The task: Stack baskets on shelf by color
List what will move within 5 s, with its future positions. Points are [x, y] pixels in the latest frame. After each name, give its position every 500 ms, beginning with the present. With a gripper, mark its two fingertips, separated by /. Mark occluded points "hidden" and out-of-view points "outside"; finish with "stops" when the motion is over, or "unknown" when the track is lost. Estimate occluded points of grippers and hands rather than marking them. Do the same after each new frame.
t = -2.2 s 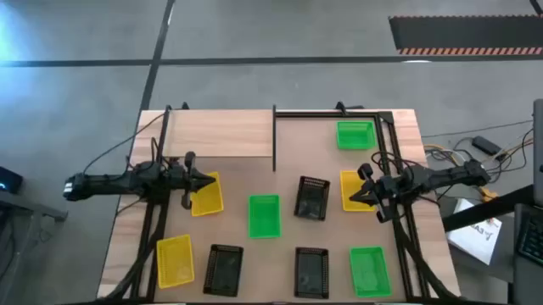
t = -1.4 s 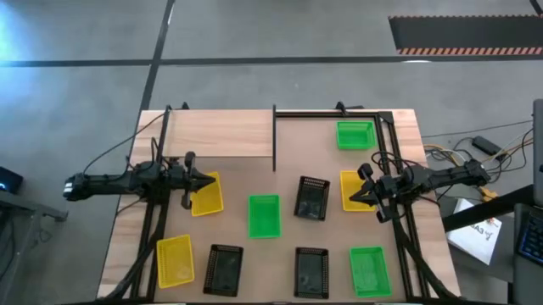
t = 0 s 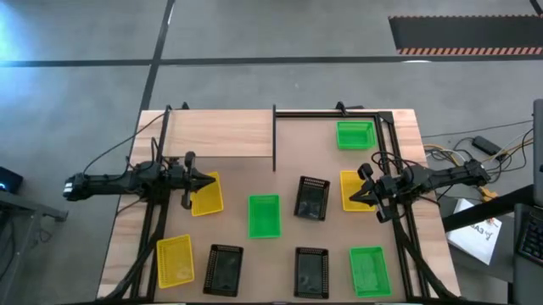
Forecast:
yellow plastic basket: [206, 194] [206, 194] [206, 194] [206, 194] [206, 194] [206, 194] [206, 191] [227, 202] [248, 190] [253, 148] [249, 129]
robot's left gripper: [217, 182]/[217, 182] [211, 175]/[211, 175] [218, 183]/[218, 183] [210, 206]/[210, 206] [207, 214]/[208, 220] [206, 211]/[207, 218] [208, 212]/[208, 212] [217, 226]/[217, 226] [241, 209]/[241, 209] [251, 162]/[251, 162] [251, 147]/[251, 147]

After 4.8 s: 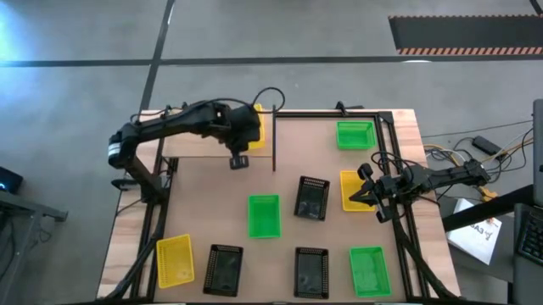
black plastic basket: [223, 270] [223, 270] [223, 270] [223, 270] [223, 270] [223, 270] [223, 270] [223, 270] [223, 270] [222, 266] [215, 247]
robot's left gripper: [248, 146]/[248, 146] [250, 149]/[250, 149] [253, 149]/[253, 149] [252, 142]/[252, 150] [237, 141]/[239, 149] [231, 179]/[231, 183] [223, 244]/[223, 244] [216, 296]/[216, 298] [223, 296]/outside [223, 289]/[223, 297] [215, 280]/[215, 280]
robot's right gripper: [347, 200]/[347, 200] [347, 200]/[347, 200] [347, 200]/[347, 200] [347, 200]/[347, 200] [347, 200]/[347, 200] [347, 200]/[347, 200] [350, 197]/[350, 197] [349, 189]/[349, 189] stops

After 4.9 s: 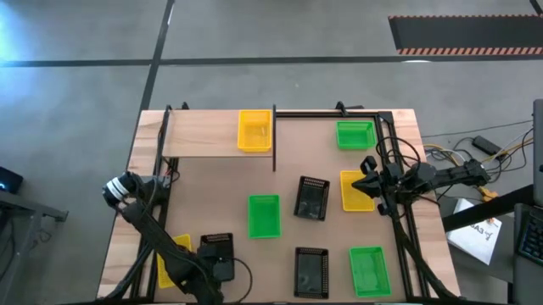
black plastic basket: [217, 258] [206, 206] [195, 154] [189, 139] [184, 134] stops
robot's left gripper: [219, 284]/[219, 284] [225, 246]/[225, 246] [203, 170]/[203, 170] [190, 152]/[190, 152] [185, 153]/[185, 153] [186, 150]/[186, 150] [184, 149]/[184, 149] [184, 147]/[184, 150] [183, 132]/[185, 143] [204, 132]/[206, 137] [224, 162]/[224, 163]
robot's right gripper: [348, 187]/[348, 186] [348, 184]/[348, 184] [347, 181]/[347, 181] [347, 177]/[347, 177] [347, 177]/[347, 177] [347, 176]/[347, 176] [347, 176]/[347, 176] [347, 175]/[347, 175] [347, 175]/[347, 175] [346, 173]/[346, 173] [309, 175]/[309, 175]

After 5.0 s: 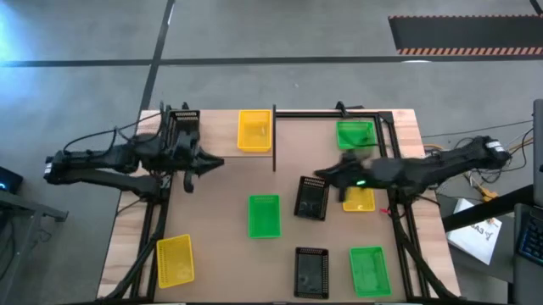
green plastic basket: [264, 216] [264, 216] [264, 215] [264, 215] [254, 205] [231, 181] [217, 152] [219, 132] stops
robot's left gripper: [224, 162]/[224, 163] [217, 202]/[217, 202] [216, 215]/[216, 215] [210, 223]/[210, 224] [208, 223]/[208, 223] stops
robot's right gripper: [309, 175]/[309, 175] [272, 207]/[273, 207] [258, 239]/[259, 230] [264, 241]/[264, 236] [257, 232]/[257, 232] [223, 204]/[223, 204] [215, 161]/[215, 161] [218, 150]/[218, 150] [219, 148]/[219, 148] [218, 146]/[218, 146] [217, 146]/[218, 139]

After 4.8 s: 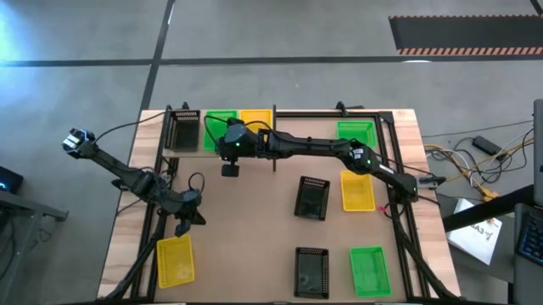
robot's left gripper: [205, 224]/[205, 224] [205, 224]/[205, 224] [205, 224]/[205, 224] [208, 224]/[208, 224] [217, 185]/[217, 185] [218, 151]/[217, 156] [218, 138]/[218, 147] [218, 143]/[219, 146] stops
robot's right gripper: [217, 146]/[218, 142] [218, 143]/[219, 135] [213, 152]/[214, 142] [250, 170]/[252, 164] [268, 212]/[269, 209] [297, 207]/[299, 205] [301, 202]/[302, 199] [301, 202]/[302, 199] [301, 199]/[303, 196] [309, 193]/[311, 190] [350, 154]/[353, 152]

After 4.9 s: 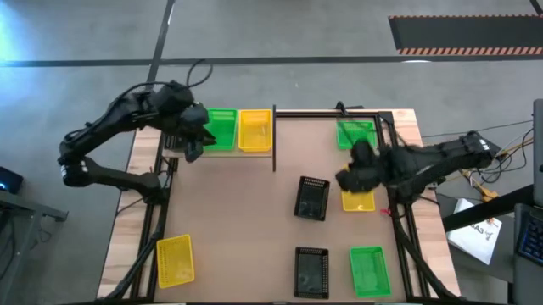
green plastic basket: [356, 135] [354, 134] [352, 132] [348, 134] [334, 148] [280, 200] [244, 223] stops
robot's left gripper: [215, 139]/[215, 142] [234, 168]/[233, 171] [238, 180]/[238, 183] [237, 179]/[237, 182] [234, 180]/[234, 183] [222, 188]/[221, 192] [213, 220]/[206, 227] [231, 222]/[221, 232] [228, 221]/[218, 231] [237, 223]/[227, 233] [227, 236]/[226, 237]
robot's right gripper: [349, 163]/[351, 161] [346, 129]/[352, 126] [335, 136]/[343, 132] [335, 136]/[335, 135] [331, 161]/[331, 161] [286, 231]/[286, 231] [252, 247]/[252, 247] [255, 241]/[255, 241] stops

